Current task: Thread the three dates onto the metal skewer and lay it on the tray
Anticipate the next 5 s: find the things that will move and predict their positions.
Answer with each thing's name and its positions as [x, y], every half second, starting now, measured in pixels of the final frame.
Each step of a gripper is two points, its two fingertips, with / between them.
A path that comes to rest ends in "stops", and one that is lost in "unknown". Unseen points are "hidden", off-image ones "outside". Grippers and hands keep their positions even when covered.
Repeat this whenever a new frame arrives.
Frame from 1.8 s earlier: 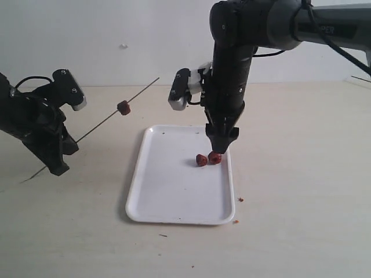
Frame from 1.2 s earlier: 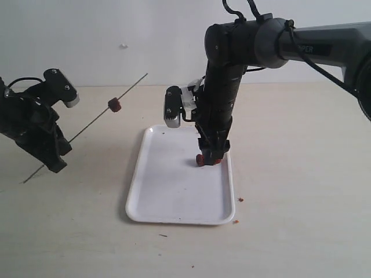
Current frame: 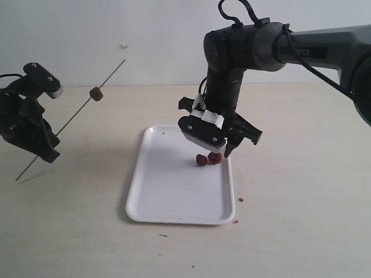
thin metal skewer: [71, 120] [70, 119] [70, 118] [70, 118] [71, 128] [82, 150] [102, 160] [112, 160] [118, 158] [120, 157] [121, 157]
dark red date: [96, 94] [96, 93] [96, 92] [96, 92] [98, 103] [115, 127] [137, 139] [147, 140] [153, 137] [154, 133] [155, 131]
dark red date: [214, 158] [214, 158] [215, 158] [214, 158] [211, 147] [209, 133] [207, 120] [205, 103] [201, 98] [198, 95] [193, 97]
robot's left gripper: [55, 143]/[56, 144] [55, 142]/[55, 142] [55, 141]/[55, 142] [55, 141]/[55, 142] [54, 147]/[55, 148] [57, 171]/[57, 172] [81, 185]/[82, 187] [92, 181]/[92, 183] [100, 176]/[100, 177] [100, 181]/[100, 182] [103, 178]/[104, 179]
robot's right gripper: [228, 155]/[200, 141] [228, 156]/[202, 144] [225, 161]/[205, 153] [219, 163]/[207, 157] [213, 149]/[207, 139] [214, 143]/[210, 132] [210, 120]/[208, 109] [208, 109]/[205, 96] [201, 108]/[198, 94] [203, 101]/[200, 87] [199, 101]/[197, 87]

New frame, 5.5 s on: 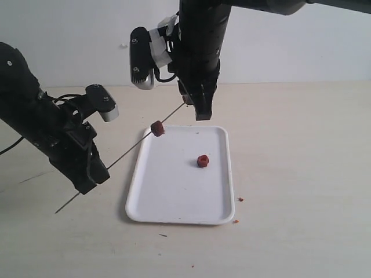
thin metal skewer: [122, 156] [127, 146] [132, 136] [132, 134] [118, 133] [90, 140] [84, 141] [83, 141] [83, 141] [87, 138] [103, 135]
dark red date: [157, 129] [159, 119] [161, 109] [160, 108] [141, 113] [113, 119] [106, 119] [106, 119] [106, 119] [109, 117] [124, 117]
dark red date: [188, 98] hidden hidden hidden [152, 101] [127, 106] [120, 106] [119, 105] [119, 105] [122, 103] [139, 104]
robot's left gripper: [106, 179]/[106, 180] [115, 163]/[116, 164] [125, 152]/[126, 152] [124, 151]/[125, 152] [114, 153]/[114, 154] [76, 162]/[76, 163] [71, 161]/[72, 162] [71, 161]/[72, 162] [71, 161]/[72, 162] [71, 160]/[72, 161] [90, 161]/[91, 161]
robot's right gripper: [192, 105]/[189, 91] [177, 113]/[175, 99] [174, 124]/[172, 93] [181, 110]/[179, 74] [199, 102]/[196, 66] [206, 132]/[216, 105] [194, 170]/[212, 150] [189, 166]/[208, 149] [191, 174]/[208, 160] [196, 140]/[204, 133] [198, 76]/[205, 79]

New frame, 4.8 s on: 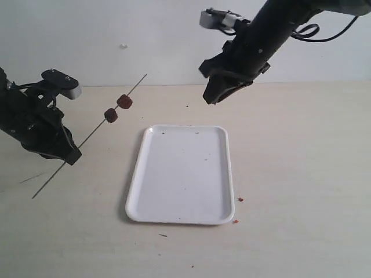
thin metal skewer: [89, 136] [124, 134] [125, 129] [128, 126] [134, 121] [136, 117] [136, 116] [135, 120] [138, 133] [147, 151] [163, 162]
dark red date: [111, 115] [145, 119] [146, 115] [148, 112] [154, 107] [156, 101] [156, 100] [154, 103] [155, 113] [160, 124] [172, 133]
dark red date: [125, 102] [162, 108] [162, 103] [165, 100] [171, 95] [171, 90] [169, 90] [167, 92] [165, 102] [166, 113] [175, 121]
dark red date: hidden hidden hidden hidden hidden hidden [182, 79] [179, 80] [174, 88] [173, 98] [180, 106]
robot's left gripper: [77, 157]/[78, 158] [105, 156]/[105, 157] [105, 150]/[106, 151] [108, 148]/[109, 149] [117, 144]/[117, 145] [118, 136]/[119, 138] [118, 134]/[119, 135] [119, 139]/[119, 140] [119, 156]/[120, 157] [138, 174]/[139, 174] [163, 183]/[164, 183]
robot's right gripper: [204, 100]/[213, 99] [193, 79]/[200, 82] [189, 72]/[195, 76] [189, 72]/[195, 76] [180, 75]/[187, 79] [170, 76]/[182, 83] [164, 73]/[186, 86] [191, 64]/[212, 71] [239, 63]/[239, 63] [287, 43]/[288, 43] outside

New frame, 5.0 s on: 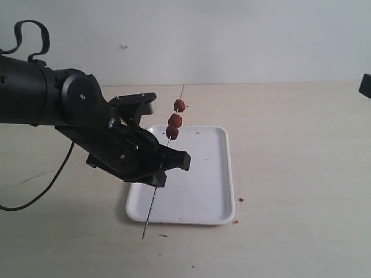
thin metal skewer: [163, 162] [180, 165] [185, 166] [192, 170] [197, 174] [198, 175] [200, 176] stops
dark red date: [172, 133] [185, 137] [190, 139] [193, 146] [195, 151] [197, 152] [198, 153] stops
dark red date: [175, 121] [187, 128] [190, 133] [194, 138] [197, 142] [199, 143] [200, 144] stops
dark red date: [180, 106] [189, 115] [191, 120] [194, 128] [196, 134] [197, 134] stops
robot's left gripper: [163, 183]/[164, 183] [182, 184]/[183, 184] [188, 184]/[190, 183] [183, 195]/[196, 194] [179, 191]/[205, 187] [178, 192]/[207, 187] [187, 163]/[201, 163] [203, 46]/[204, 46] [106, 99]/[106, 99] outside outside

